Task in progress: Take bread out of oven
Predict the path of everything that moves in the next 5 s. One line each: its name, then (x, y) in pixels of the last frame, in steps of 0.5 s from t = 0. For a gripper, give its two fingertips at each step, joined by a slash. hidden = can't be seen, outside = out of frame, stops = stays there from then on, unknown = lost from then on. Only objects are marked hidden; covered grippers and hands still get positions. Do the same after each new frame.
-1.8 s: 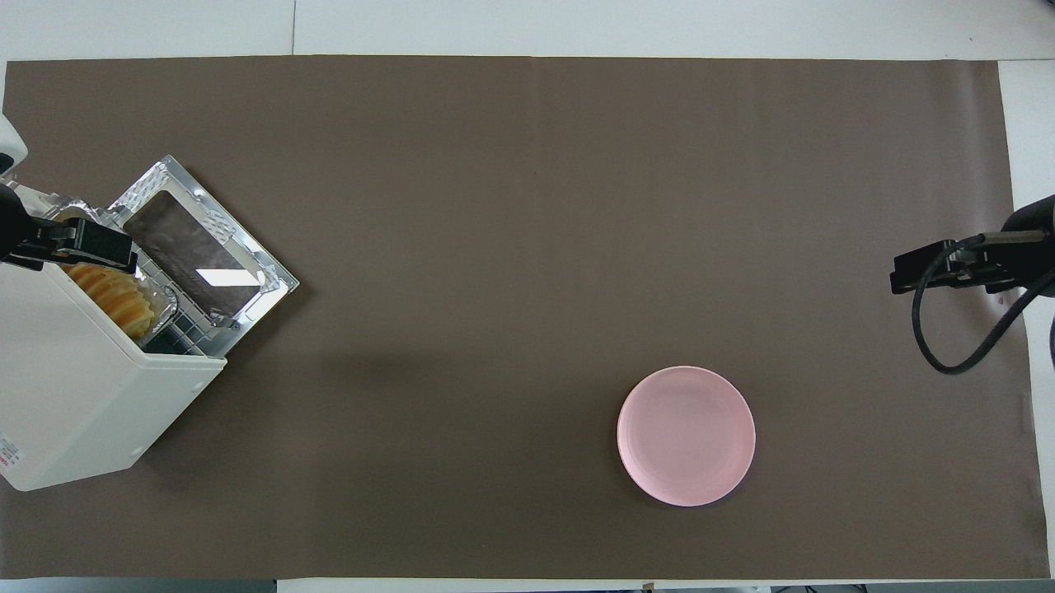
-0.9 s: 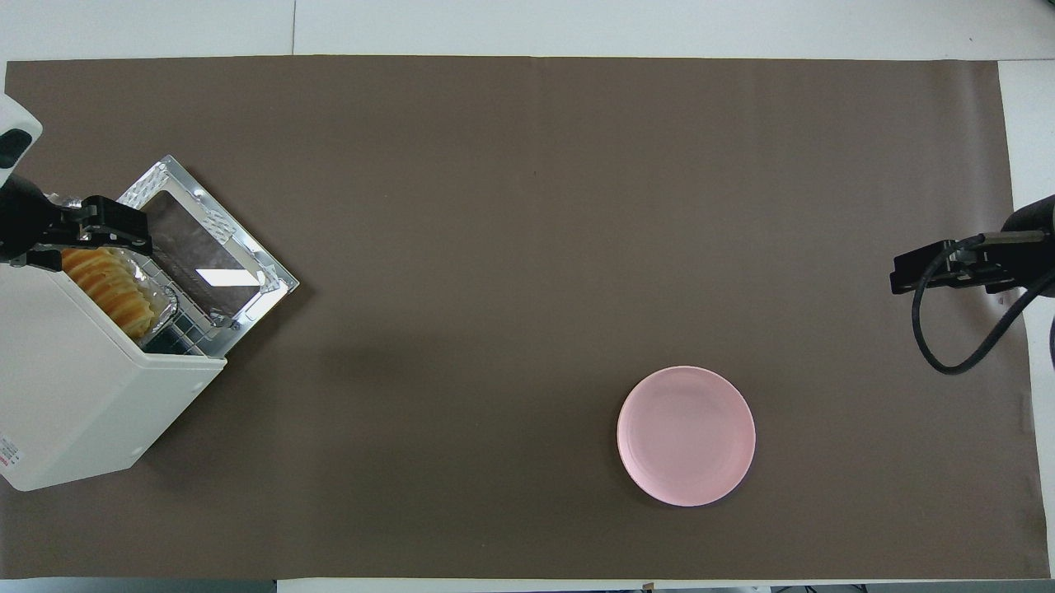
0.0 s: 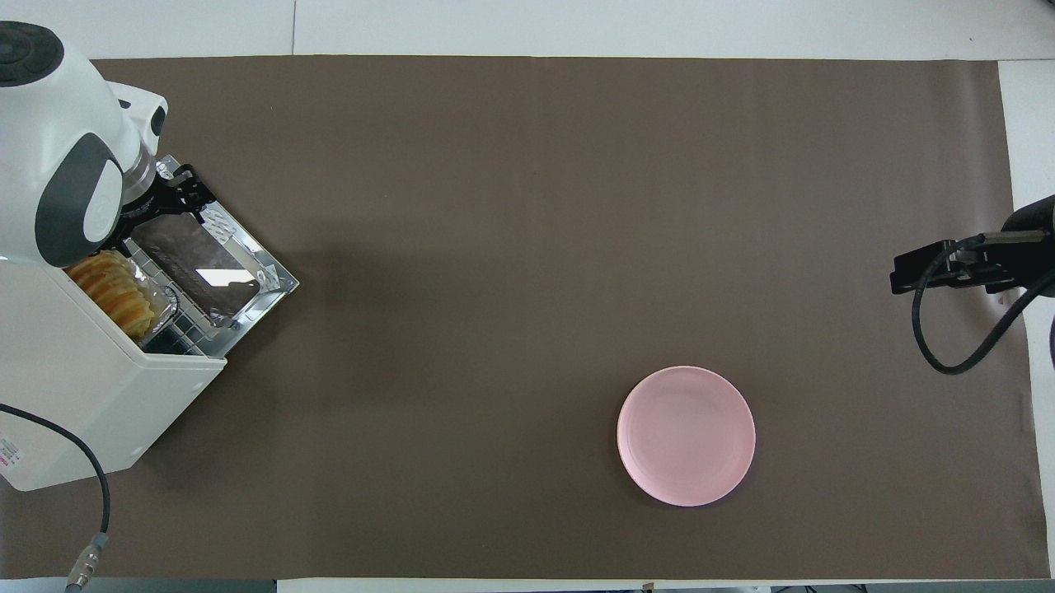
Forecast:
aluminium foil tray: (104, 277) (104, 277) (104, 277) (104, 277) (117, 270) (214, 243) (358, 233) (483, 268) (542, 301) (532, 311) (532, 311)
golden ridged bread roll: (109, 288) (109, 288) (109, 288) (109, 288) (125, 278) (224, 247) (368, 236) hidden (544, 305) (534, 315) (534, 315)
robot's left gripper: (193, 215)/(124, 247) (182, 227)/(116, 260) (185, 239)/(123, 272) (192, 245)/(134, 278) (168, 258)/(159, 263) (230, 221)/(229, 221) (416, 218)/(414, 218) (531, 269)/(530, 269) (581, 320)/(580, 320) (596, 321)/(562, 322) (523, 264)/(457, 278)
robot's right gripper: (986, 281)/(897, 282) (986, 281)/(897, 282) (986, 281)/(897, 282) (986, 281)/(897, 282) (986, 281)/(897, 282) (986, 281)/(897, 282) (986, 281)/(897, 282) (986, 281)/(897, 282) (986, 281)/(897, 282) (986, 281)/(897, 282) (943, 283)/(856, 290)

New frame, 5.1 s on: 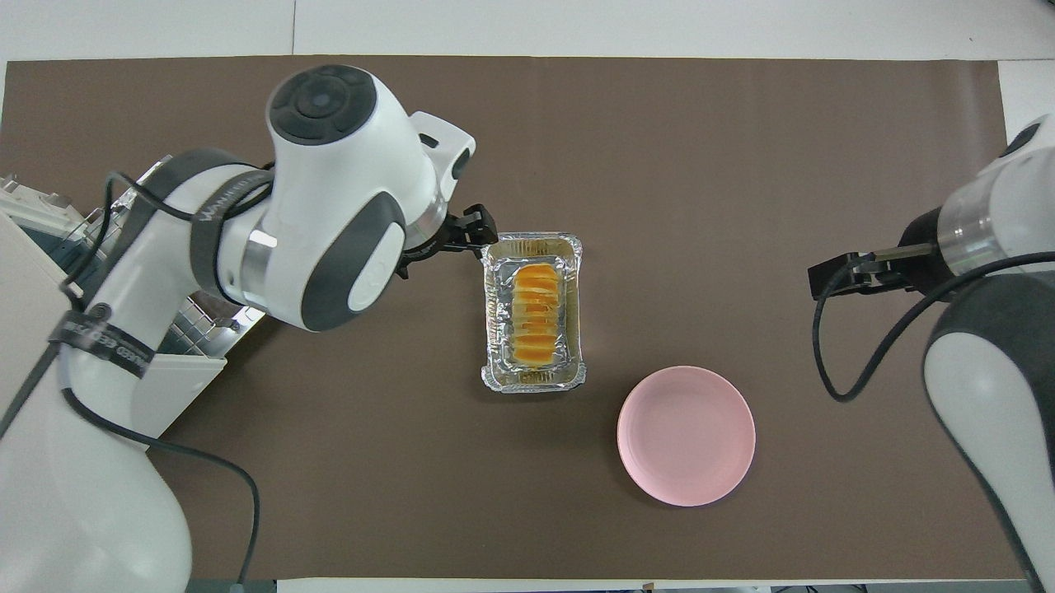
aluminium foil tray: (532, 311) (532, 311) (532, 311) (532, 311) (532, 310) (555, 293) (675, 244) (691, 259) (701, 269) stops
golden ridged bread roll: (534, 315) (534, 315) (534, 315) (534, 315) (535, 313) (559, 297) (675, 249) (688, 263) (696, 272) stops
robot's left gripper: (475, 248)/(408, 268) (292, 218)/(218, 242) (144, 269)/(60, 284) (133, 279)/(48, 294) (135, 295)/(47, 309) (126, 302)/(38, 313) (126, 299)/(38, 310) stops
robot's right gripper: (903, 281)/(818, 289) (709, 259)/(640, 268) (625, 286)/(564, 284) (602, 315)/(558, 311) (574, 317)/(573, 317) (640, 265)/(639, 265) (729, 257)/(728, 257) (746, 268)/(736, 267) (758, 229)/(701, 234) (723, 241)/(666, 245) (707, 260)/(664, 262)

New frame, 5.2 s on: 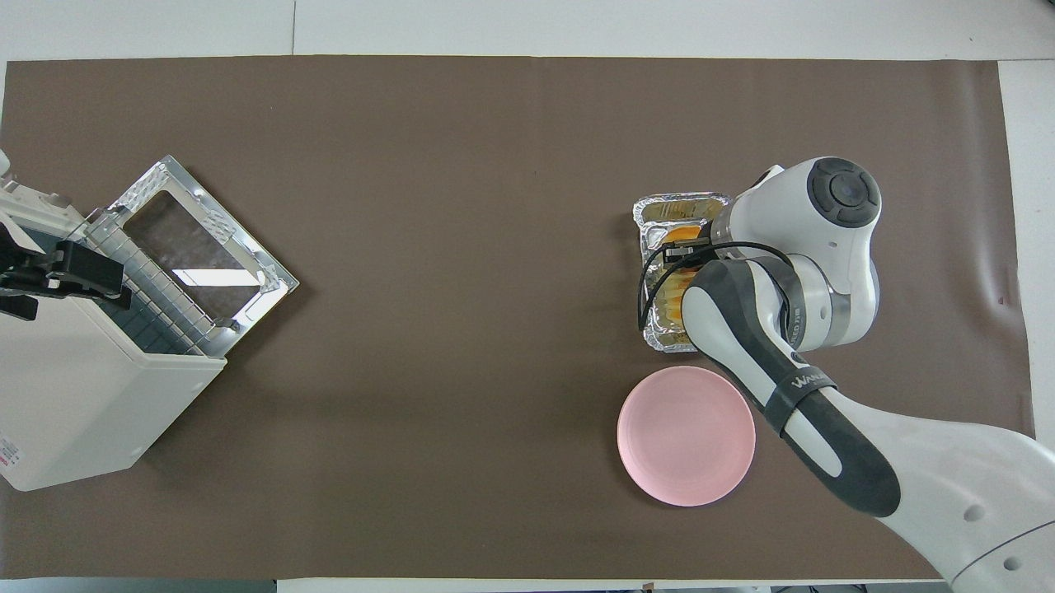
golden ridged bread roll: (684, 277) (687, 270) (721, 316) (733, 418) (693, 451) (689, 445) stops
robot's right gripper: (697, 263)/(670, 264) (696, 253)/(690, 254) (739, 315)/(734, 316) (715, 421)/(710, 421) (696, 438)/(692, 438) (693, 430)/(688, 431) (712, 420)/(670, 423) (767, 351)/(699, 352) (887, 293)/(804, 301) (955, 266)/(865, 271) (960, 278)/(871, 281)

